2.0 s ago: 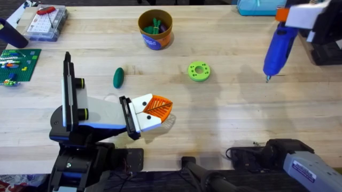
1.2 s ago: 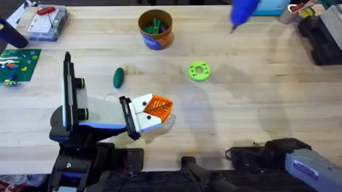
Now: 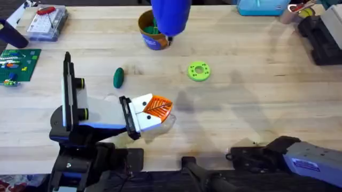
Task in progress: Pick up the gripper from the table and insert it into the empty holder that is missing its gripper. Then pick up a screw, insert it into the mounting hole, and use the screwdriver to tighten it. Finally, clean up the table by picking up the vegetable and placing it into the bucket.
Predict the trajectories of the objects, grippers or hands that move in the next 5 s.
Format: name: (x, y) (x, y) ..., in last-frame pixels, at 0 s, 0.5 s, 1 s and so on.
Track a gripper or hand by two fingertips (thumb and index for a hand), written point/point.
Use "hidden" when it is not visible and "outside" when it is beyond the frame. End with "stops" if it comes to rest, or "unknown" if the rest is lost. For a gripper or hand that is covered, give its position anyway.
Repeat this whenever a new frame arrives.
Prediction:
blue electric screwdriver: (171, 13) (149, 26) (135, 38) (133, 41) (119, 43) (121, 49) (122, 53) (120, 53) (120, 52) (121, 54) (121, 55)
right gripper: outside outside (110, 7)/(123, 0) (121, 43)/(128, 11) (108, 52)/(114, 24) (112, 60)/(117, 31) (115, 65)/(119, 37) (113, 65)/(118, 37) (113, 65)/(118, 36) (113, 66)/(118, 39) (114, 66)/(118, 39)

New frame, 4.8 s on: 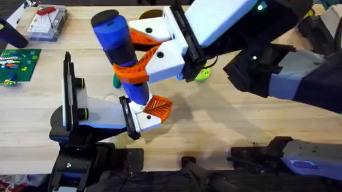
blue electric screwdriver: (121, 54) (121, 55) (121, 55) (121, 55) (149, 42) (178, 28) (203, 30) (227, 33) (244, 42) (244, 48) (241, 52)
left gripper: (172, 102)/(173, 104) (172, 102)/(173, 104) (172, 102)/(173, 104) (172, 102)/(173, 104) (172, 102)/(173, 104) (172, 102)/(173, 104) (172, 102)/(173, 104) (172, 102)/(173, 104) (167, 93)/(168, 95) (157, 81)/(159, 83) (150, 73)/(151, 75)
right gripper: (114, 66)/(118, 39) (114, 67)/(118, 40) (114, 67)/(118, 40) (114, 67)/(118, 40) (135, 42)/(142, 25) (155, 17)/(166, 9) (176, 13)/(189, 9) (209, 30)/(219, 22) (229, 45)/(234, 36) (230, 53)/(234, 43) (227, 58)/(231, 47)

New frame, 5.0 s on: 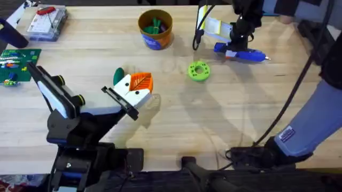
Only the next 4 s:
blue electric screwdriver: (241, 52) (239, 53) (239, 53) (239, 53) (239, 53) (239, 53) (239, 53) (239, 53) (238, 60)
left gripper: (150, 73)/(151, 75) (137, 66)/(162, 81) (108, 51)/(138, 56) (100, 48)/(120, 50) (106, 54)/(117, 56) (108, 57)/(120, 59) (111, 59)/(122, 62) (116, 64)/(124, 66) (119, 64)/(126, 66)
right gripper: (227, 58)/(231, 47) (224, 60)/(234, 42) outside (246, 26)/(267, 21) (240, 38)/(261, 31) (236, 46)/(258, 37) (237, 48)/(258, 41) (243, 48)/(268, 45) (247, 51)/(280, 47)
human hand: outside outside outside outside outside outside outside (236, 55)/(246, 50) (233, 63)/(244, 56)

